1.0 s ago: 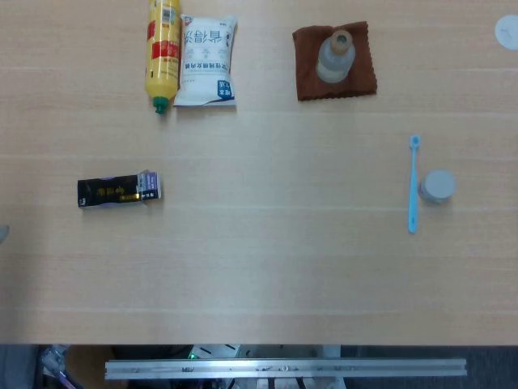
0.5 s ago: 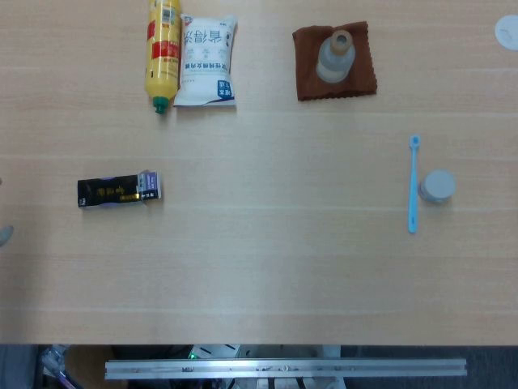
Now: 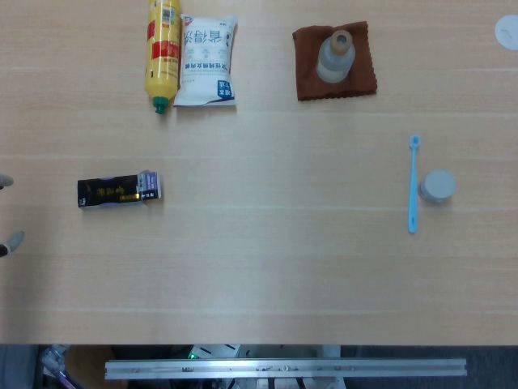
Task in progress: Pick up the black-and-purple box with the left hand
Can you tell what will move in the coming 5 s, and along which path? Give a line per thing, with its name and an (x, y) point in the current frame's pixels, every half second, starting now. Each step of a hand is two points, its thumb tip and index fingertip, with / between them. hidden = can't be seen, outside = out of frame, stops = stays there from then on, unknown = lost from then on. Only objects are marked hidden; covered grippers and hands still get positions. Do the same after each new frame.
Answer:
left robot hand: (22, 233)/(12, 181) (50, 240)/(49, 182) (81, 239)/(84, 181) (94, 240)/(102, 181) (102, 234)/(112, 176) (102, 223)/(108, 167) (96, 216)/(100, 161) (92, 213)/(94, 161) (92, 210)/(94, 157) (90, 206)/(91, 156) (93, 204)/(96, 165)

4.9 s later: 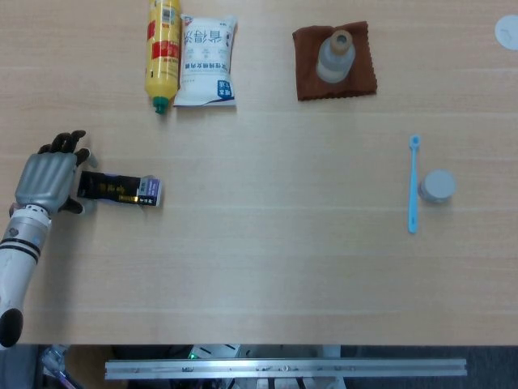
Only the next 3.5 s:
black-and-purple box: (119, 189) (121, 188) (123, 188) (121, 186) (113, 178) (100, 158) (94, 151) (88, 165)
left robot hand: (93, 205)/(96, 165) (93, 199)/(96, 165) (93, 197)/(99, 163) (91, 193)/(101, 161) (84, 187)/(98, 157) (75, 168)/(91, 138) (69, 159)/(83, 130) (56, 174)/(66, 142)

